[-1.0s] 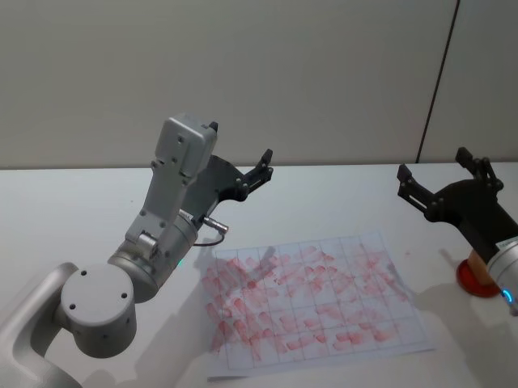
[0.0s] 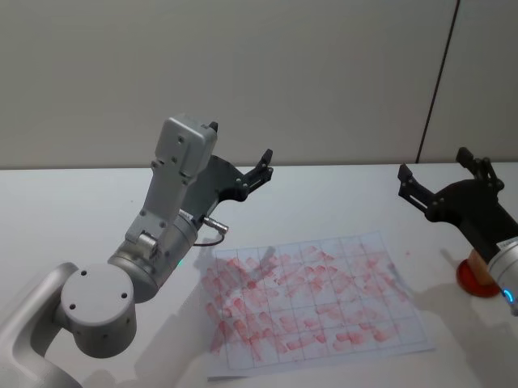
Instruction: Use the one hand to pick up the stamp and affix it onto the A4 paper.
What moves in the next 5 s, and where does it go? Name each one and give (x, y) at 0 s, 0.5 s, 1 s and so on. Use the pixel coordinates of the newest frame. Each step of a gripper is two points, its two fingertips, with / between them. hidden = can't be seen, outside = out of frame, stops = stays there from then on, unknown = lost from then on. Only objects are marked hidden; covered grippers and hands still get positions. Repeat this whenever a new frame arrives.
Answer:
wooden block stamp: (482, 268) (482, 268) (482, 268) (482, 268) (482, 267) (482, 267) (482, 269) (473, 261) (449, 238) (411, 234) (384, 260)
robot's right gripper: (403, 173)/(457, 157) (430, 185)/(484, 172) (454, 215)/(508, 208) (458, 246)/(510, 241) (457, 262)/(500, 258) (465, 270)/(485, 268) (473, 275)/(485, 274) (470, 267)/(481, 266) (452, 228)/(463, 226) (401, 239)/(412, 236) (372, 268)/(382, 264)

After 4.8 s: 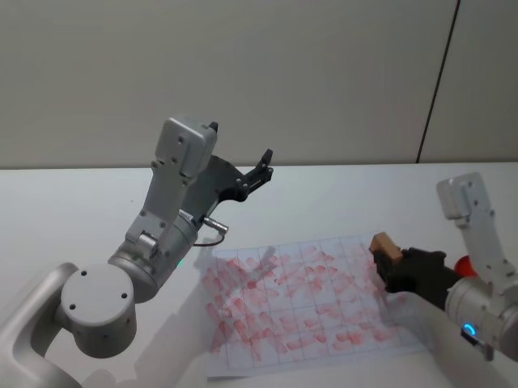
wooden block stamp: (386, 251) (382, 272) (378, 286) (374, 297) (371, 297) (376, 268) (404, 233) (437, 238) (465, 250) (472, 260) (475, 264)
robot's right gripper: (377, 258)/(387, 254) (373, 279)/(383, 275) (372, 299)/(381, 294) (365, 310)/(375, 305) (363, 314)/(372, 308) (364, 281)/(374, 276) (394, 236)/(405, 232) (434, 241)/(445, 238) (456, 258)/(467, 255) (465, 264)/(476, 262) (458, 259)/(488, 254)

